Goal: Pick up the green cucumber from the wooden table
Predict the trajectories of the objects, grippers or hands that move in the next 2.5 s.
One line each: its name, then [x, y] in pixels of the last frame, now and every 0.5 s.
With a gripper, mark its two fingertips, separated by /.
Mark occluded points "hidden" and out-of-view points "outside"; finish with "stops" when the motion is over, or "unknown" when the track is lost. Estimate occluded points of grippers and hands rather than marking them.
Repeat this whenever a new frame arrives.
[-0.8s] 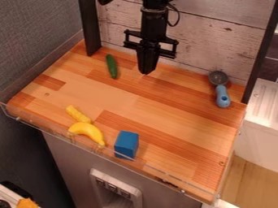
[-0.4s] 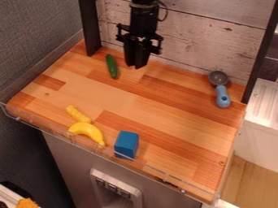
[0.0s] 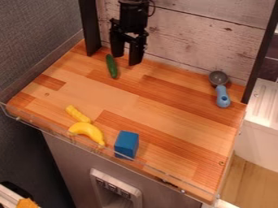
green cucumber: [112, 66] [112, 66] [112, 66] [108, 67] [108, 66] [107, 56]
black robot gripper: [117, 56]/[134, 65] [105, 57]/[124, 64] [100, 67]/[121, 73] [100, 68]/[113, 73] [102, 68]/[113, 72] [102, 59]/[113, 62]

